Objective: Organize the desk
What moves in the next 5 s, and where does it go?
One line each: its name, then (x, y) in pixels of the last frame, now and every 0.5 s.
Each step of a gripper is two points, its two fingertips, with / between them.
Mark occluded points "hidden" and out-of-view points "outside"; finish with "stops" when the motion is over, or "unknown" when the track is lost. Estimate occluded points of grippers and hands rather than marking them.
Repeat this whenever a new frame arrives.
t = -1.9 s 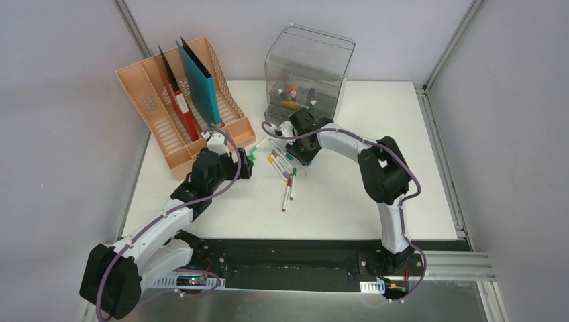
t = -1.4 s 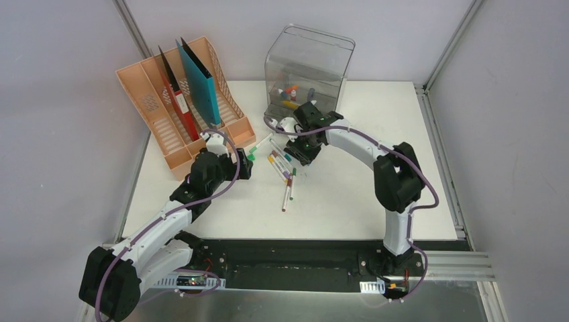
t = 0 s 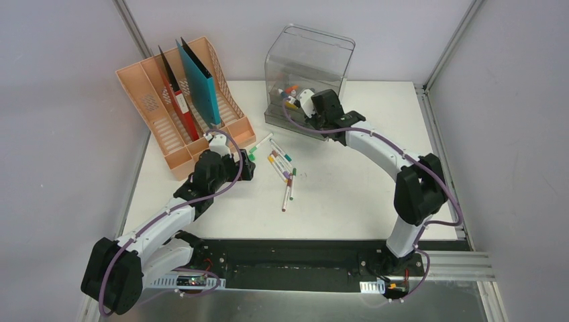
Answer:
green-capped black highlighter: (245, 165) (245, 165) (245, 165) hidden hidden hidden (244, 166) (257, 166) (272, 166) stops
robot's left gripper: (231, 162)/(254, 163) (230, 162)/(254, 163) (229, 164)/(252, 167) (234, 158)/(254, 163) (237, 156)/(250, 163) (242, 159)/(248, 162) (245, 162)/(250, 165) (248, 165)/(253, 168) (264, 153)/(265, 153) (268, 155)/(269, 155) (257, 164)/(267, 160)
robot's right gripper: (323, 127)/(327, 123) (318, 133)/(328, 122) (309, 153)/(318, 138) (308, 159)/(315, 145) (308, 160)/(315, 146) (309, 159)/(316, 145) (310, 158)/(316, 145) (308, 164)/(312, 149) (300, 164)/(303, 152) (297, 160)/(302, 150) (297, 160)/(303, 151)

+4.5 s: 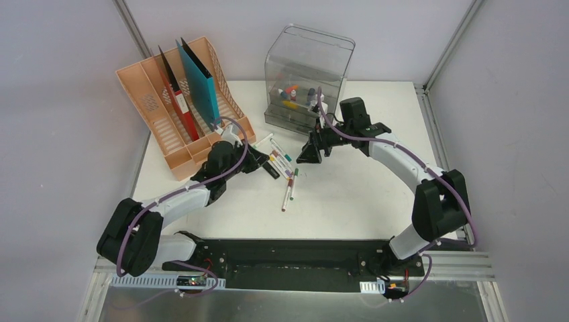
green-capped black highlighter: (269, 168) (269, 168) (269, 168) (268, 169) (265, 169) (264, 169) (261, 171) (263, 171) (276, 161) (286, 156) (289, 153)
robot's left gripper: (268, 155)/(269, 155) (257, 165)/(267, 160) (260, 168)/(271, 163) (262, 166)/(269, 164) (259, 167)/(265, 166) (257, 167)/(265, 168) (256, 168)/(262, 169) (258, 173)/(263, 174) (277, 156)/(281, 156) (284, 151)/(288, 149) (288, 148)/(292, 147)
robot's right gripper: (297, 160)/(302, 151) (297, 160)/(303, 151) (298, 161)/(303, 151) (298, 162)/(304, 152) (298, 162)/(304, 152) (298, 162)/(304, 152) (298, 162)/(304, 152) (296, 161)/(301, 151) (292, 167)/(296, 156) (286, 168)/(292, 157) (285, 164)/(289, 160)

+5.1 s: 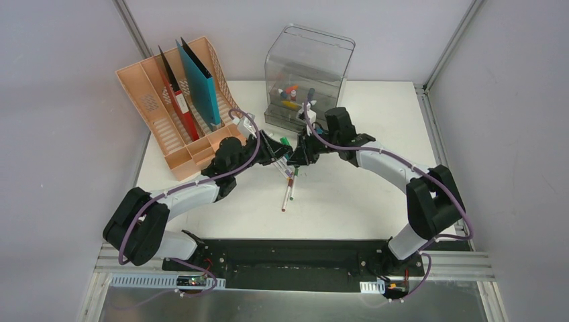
green-capped black highlighter: (290, 152) (290, 152) (291, 153) (298, 139) (305, 122) hidden hidden (315, 120) stops
robot's left gripper: (288, 148)/(291, 147) (282, 150)/(289, 149) (253, 145)/(274, 150) (229, 156)/(253, 162) (222, 165)/(247, 171) (220, 165)/(245, 171) (220, 165)/(245, 171) (219, 166)/(245, 172) (218, 167)/(244, 170) (211, 170)/(236, 168) (223, 161)/(237, 160)
robot's right gripper: (286, 162)/(288, 160) (286, 163)/(288, 161) (290, 164)/(292, 162) (304, 149)/(305, 146) (313, 128)/(315, 124) (314, 122)/(316, 119) (314, 129)/(321, 115) (308, 136)/(318, 120) (316, 148)/(327, 129) (314, 159)/(320, 140) (315, 159)/(320, 139)

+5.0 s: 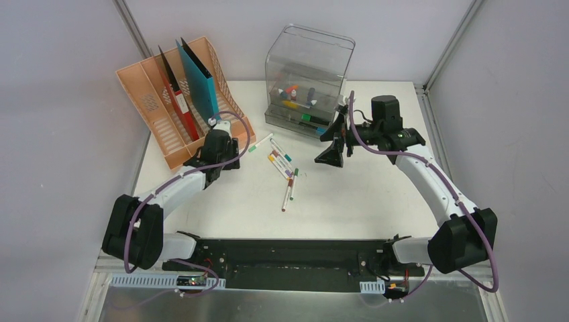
orange-capped black highlighter: hidden hidden hidden hidden hidden (220, 176) (222, 179) (224, 181) (226, 181) (230, 181) (231, 181)
robot's left gripper: (224, 158)/(237, 158) (223, 161)/(231, 164) (221, 162)/(231, 165) (215, 158)/(230, 164) (217, 157)/(229, 161) (228, 163)/(236, 166) (229, 168)/(242, 173) (231, 169)/(237, 171) (226, 165)/(232, 166) (230, 169)/(238, 168) (226, 174)/(244, 172)

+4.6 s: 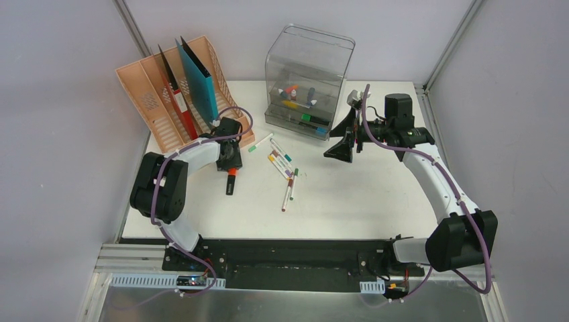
orange-capped black highlighter: (231, 181) (231, 181) (242, 187) (253, 184) (267, 173) (279, 165) (287, 161) (294, 164) (300, 166) (309, 157) (311, 142)
robot's left gripper: (230, 169)/(238, 168) (227, 175)/(245, 173) (242, 180)/(249, 180) (249, 185)/(255, 186) (267, 164)/(272, 164) (277, 157)/(281, 155) (283, 155)/(286, 153) (276, 156)/(288, 151) (255, 152)/(275, 161) (246, 164)/(268, 176) (245, 167)/(267, 179)
robot's right gripper: (324, 153)/(329, 134) (324, 153)/(329, 134) (325, 153)/(330, 134) (323, 155)/(327, 137) (305, 167)/(307, 150) (288, 168)/(295, 155) (284, 171)/(288, 166) (286, 169)/(287, 169) (302, 173)/(302, 173) (314, 164)/(315, 163) (320, 136)/(320, 135)

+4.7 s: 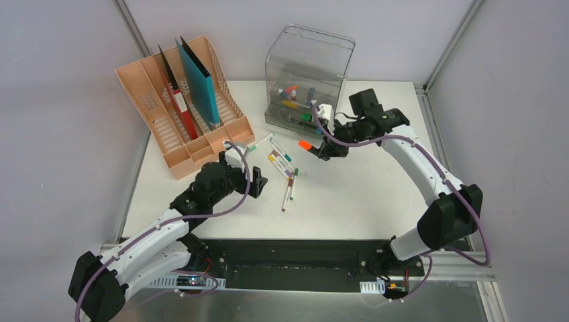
orange-capped black highlighter: (313, 150) (310, 135) (307, 120) (306, 117) hidden hidden hidden hidden hidden hidden hidden
blue-capped black highlighter: (312, 127) (312, 127) (312, 127) (312, 127) (312, 127) (312, 127) (312, 127) hidden hidden (320, 115) (320, 115)
robot's left gripper: (245, 166)/(267, 178) (243, 166)/(266, 178) (242, 167)/(265, 178) (242, 168)/(264, 179) (242, 168)/(264, 179) (243, 168)/(265, 179) (243, 169)/(265, 180) (243, 169)/(265, 180) (243, 169)/(265, 180) (251, 169)/(272, 179) (269, 163)/(288, 169)
robot's right gripper: (319, 154)/(319, 153) (317, 131)/(317, 131) (315, 120)/(315, 120) (312, 123)/(316, 114) (299, 137)/(304, 127) (290, 146)/(293, 136) (291, 144)/(291, 144) (303, 130)/(310, 118) (304, 143)/(314, 125) (315, 160)/(323, 137) (326, 160)/(333, 138)

